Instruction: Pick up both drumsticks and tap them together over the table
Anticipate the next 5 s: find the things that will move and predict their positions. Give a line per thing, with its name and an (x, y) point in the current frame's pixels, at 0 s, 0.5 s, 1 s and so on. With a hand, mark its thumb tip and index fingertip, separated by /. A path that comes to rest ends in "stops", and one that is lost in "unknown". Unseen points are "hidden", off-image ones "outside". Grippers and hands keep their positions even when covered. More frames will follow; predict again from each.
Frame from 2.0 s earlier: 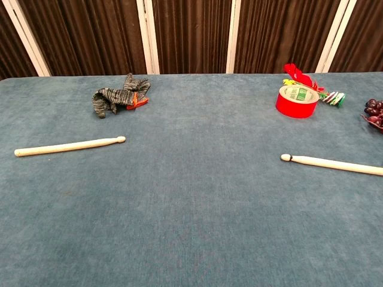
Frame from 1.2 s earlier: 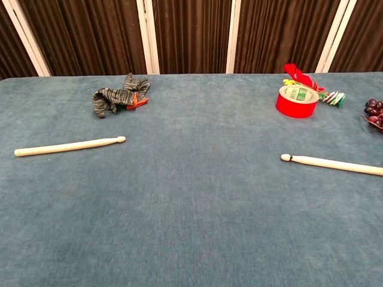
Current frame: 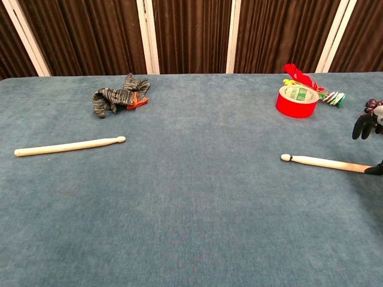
right robot hand: (366, 171)/(355, 138) (361, 178)/(352, 148) (360, 174)/(356, 150) (358, 174)/(357, 156) (355, 172)/(354, 157) (355, 172)/(357, 160) (355, 172)/(359, 162) (355, 171)/(360, 163) (354, 170)/(357, 160) (353, 170)/(353, 158) (353, 171)/(354, 162)

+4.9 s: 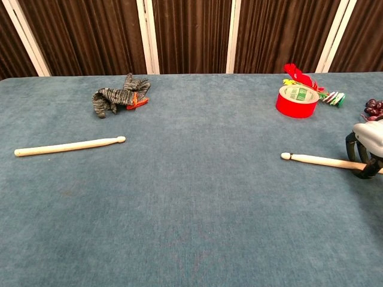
wooden drumstick with black band: (342, 164) (342, 163) (340, 162) (336, 159) (330, 155) (327, 147) (328, 133) (337, 113) (344, 111) (348, 110) (351, 110)
right robot hand: (352, 171)/(353, 161) (354, 172)/(356, 162) (352, 172)/(355, 161) (346, 168)/(349, 158) (337, 164)/(340, 154) (331, 155)/(335, 144) (334, 142)/(338, 131) (347, 125)/(351, 113) (354, 122)/(357, 111) (358, 121)/(361, 109) (361, 121)/(364, 109)

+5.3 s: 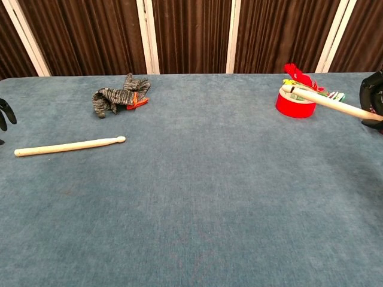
plain wooden drumstick: (70, 146) (70, 146) (70, 146) (70, 146) (68, 149) (67, 151) (68, 152) (66, 152) (63, 149) (62, 144) (67, 127)
wooden drumstick with black band: (352, 111) (355, 110) (359, 109) (365, 107) (367, 110) (367, 113) (368, 116) (368, 116) (369, 114) (369, 112) (370, 107)
left robot hand: (3, 142)/(14, 123) (25, 146)/(33, 133) (40, 150)/(48, 138) (51, 155)/(57, 144) (52, 157)/(57, 147) (54, 157)/(58, 150) (58, 157)/(61, 151) (56, 157)/(59, 150) (52, 154)/(56, 147) (52, 149)/(55, 142) (56, 133)/(58, 126)
right robot hand: (362, 122)/(366, 110) (364, 121)/(368, 109) (367, 119)/(372, 108) (375, 118)/(378, 106) (377, 121)/(380, 109) (376, 124)/(380, 112) (377, 126)/(380, 114) (378, 126)/(381, 114) (378, 125)/(381, 113) (379, 122)/(382, 110) (379, 118)/(382, 106)

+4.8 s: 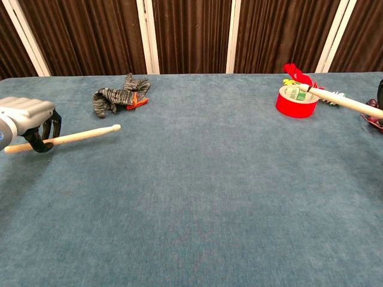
plain wooden drumstick: (62, 140) (74, 107) (101, 76) (123, 69) (148, 75) (164, 75) (185, 71) (192, 66) (190, 66) (158, 62) (80, 81)
wooden drumstick with black band: (370, 111) (369, 100) (349, 81) (305, 81) (265, 74) (245, 68) (238, 74) (239, 78) (244, 77) (274, 85) (312, 109)
left robot hand: (52, 145)/(55, 138) (61, 115)/(63, 107) (84, 87)/(87, 78) (106, 85)/(109, 75) (131, 93)/(133, 82) (148, 94)/(149, 83) (169, 92)/(169, 80) (175, 88)/(175, 76) (173, 87)/(174, 75) (139, 81)/(140, 69) (62, 90)/(68, 80)
right robot hand: (379, 121)/(382, 109) (379, 112)/(382, 100) (357, 92)/(362, 81) (314, 93)/(318, 81) (272, 87)/(278, 75) (253, 81)/(260, 70) (246, 87)/(252, 76) (247, 90)/(253, 79) (248, 86)/(255, 75) (278, 92)/(283, 81) (317, 117)/(319, 105)

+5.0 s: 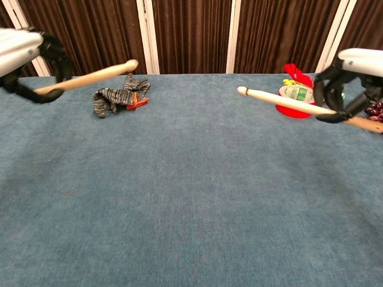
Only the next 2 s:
plain wooden drumstick: (80, 81) (47, 117) (55, 137) (68, 148) (70, 149)
wooden drumstick with black band: (312, 109) (335, 135) (352, 151) (348, 173) (348, 173)
left robot hand: (62, 90)/(68, 80) (32, 124)/(38, 114) (42, 143)/(47, 135) (35, 135)/(54, 118) (28, 129)/(48, 110)
right robot hand: (317, 117)/(319, 105) (345, 143)/(346, 132) (361, 158)/(361, 148) (373, 167)/(349, 130) (376, 161)/(351, 120)

